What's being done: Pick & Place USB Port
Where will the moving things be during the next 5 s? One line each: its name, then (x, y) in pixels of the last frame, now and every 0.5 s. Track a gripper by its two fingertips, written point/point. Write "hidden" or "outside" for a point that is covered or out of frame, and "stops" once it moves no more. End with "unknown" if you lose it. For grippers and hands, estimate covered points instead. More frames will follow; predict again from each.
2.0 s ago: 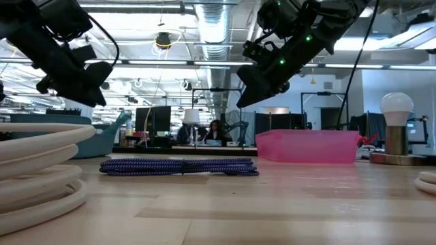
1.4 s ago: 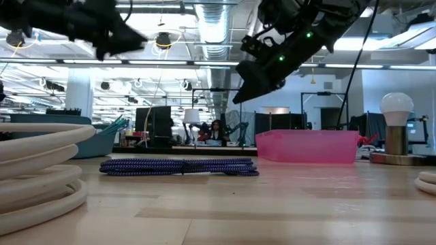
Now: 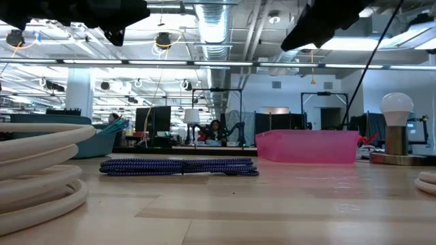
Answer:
white coiled cable: (429, 182) (429, 182) (429, 182) (429, 182) (429, 182) (429, 182) (429, 182) (426, 179) (423, 176) stops
robot's right gripper: (285, 46)/(284, 49) (280, 50)/(279, 52) (274, 52)/(273, 54) (268, 44)/(268, 47) (274, 39)/(273, 43) (363, 102)/(365, 105) (417, 88)/(412, 94) outside outside outside outside

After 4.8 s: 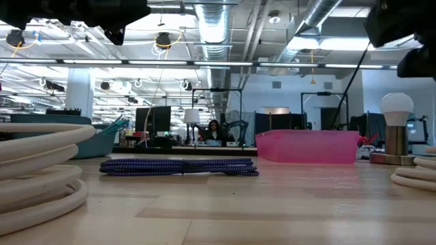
white coiled cable: (421, 174) (421, 174) (421, 174) (421, 174) (423, 172) (404, 123) (360, 91) (318, 89) (303, 97) (301, 116) (299, 136)
robot's right gripper: outside outside outside outside outside outside (359, 87)/(359, 87) (328, 89)/(328, 89) (320, 93)/(320, 93) (316, 113)/(316, 113) (315, 134)/(315, 133)

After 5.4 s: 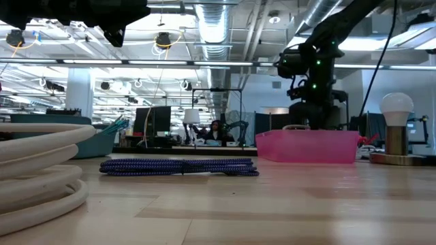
purple braided cable: (179, 167) (179, 167) (179, 167) (179, 167) (180, 167) (181, 167) (183, 162) (190, 139) (197, 116) (205, 73) (201, 48)
robot's left gripper: (150, 10)/(146, 3) (150, 11)/(146, 4) (150, 11)/(146, 4) (150, 11)/(146, 4) (149, 11)/(146, 4) (149, 11)/(146, 4) (150, 11)/(146, 4) (149, 11)/(146, 4) (149, 11)/(146, 4) (150, 33)/(148, 28) (154, 47)/(155, 43)
robot's right gripper: (314, 133)/(319, 131) (288, 103)/(291, 104) (281, 66)/(279, 71) (266, 35)/(262, 43) (265, 115)/(260, 118) (248, 149)/(244, 151) (243, 160)/(238, 163) (241, 161)/(240, 162) (241, 122)/(241, 122) (243, 62)/(243, 62) (228, 45)/(228, 45)

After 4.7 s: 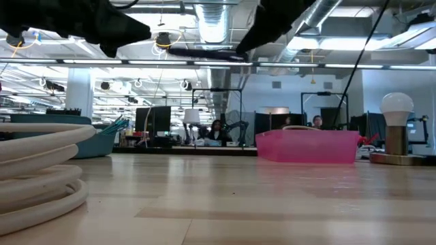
purple braided cable: (208, 54) (197, 44) (190, 35) (188, 28) (186, 21) (186, 20) (184, 25) (183, 33) (163, 61) (128, 58) (119, 47)
robot's left gripper: (151, 34)/(149, 30) (156, 46)/(157, 38) (158, 35)/(158, 23) (158, 36)/(159, 24) (159, 26)/(156, 14) (159, 22)/(157, 13) (158, 18)/(158, 17) (159, 23)/(159, 23) (149, 49)/(149, 49) (115, 43)/(115, 42) (103, 30)/(103, 30)
robot's right gripper: (239, 53)/(239, 53) (225, 42)/(225, 42) (220, 33)/(220, 33) (217, 23)/(217, 23) (215, 18)/(215, 18) (214, 17)/(214, 17) (215, 18)/(215, 18) (223, 32)/(223, 33) (261, 50)/(261, 50) (293, 76)/(295, 75) (312, 102)/(313, 100)

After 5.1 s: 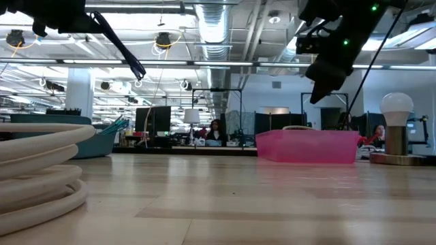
purple braided cable: (119, 45) (109, 43) (114, 29) (113, 31) (111, 45) (108, 59) (103, 63) (103, 43) (106, 33) (121, 32) (125, 56)
robot's left gripper: (103, 30)/(103, 30) (93, 28)/(93, 28) (97, 16)/(97, 15) (99, 14)/(99, 14) (89, 33)/(89, 33) (94, 45)/(95, 45) (91, 50)/(91, 50) (90, 30)/(90, 30) (95, 21)/(96, 21) (109, 23)/(109, 23) (115, 46)/(115, 46)
robot's right gripper: (312, 102)/(313, 100) (311, 101)/(313, 99) (304, 97)/(306, 96) (298, 95)/(300, 93) (295, 93)/(297, 92) (297, 95)/(299, 93) (297, 95)/(299, 93) (296, 94)/(298, 93) (293, 93)/(295, 92) stops

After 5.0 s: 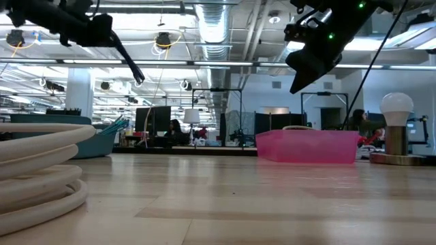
purple braided cable: (125, 56) (102, 80) (88, 91) (81, 102) (79, 108) (79, 121) hidden hidden hidden hidden hidden
robot's left gripper: (115, 46)/(115, 46) (92, 65)/(93, 65) (75, 79)/(75, 79) (76, 88)/(76, 88) (75, 94)/(76, 93) (72, 95)/(79, 92) (114, 72)/(116, 67) (127, 36)/(127, 35) (119, 15)/(119, 15) (116, 14)/(116, 13) outside
robot's right gripper: (292, 92)/(294, 91) (292, 92)/(294, 91) (292, 92)/(294, 91) (292, 92)/(294, 91) (292, 92)/(294, 91) (292, 92)/(294, 91) (283, 79)/(284, 78) (295, 45)/(295, 46) (317, 33)/(317, 35) (321, 24)/(320, 27) (318, 34)/(317, 36)

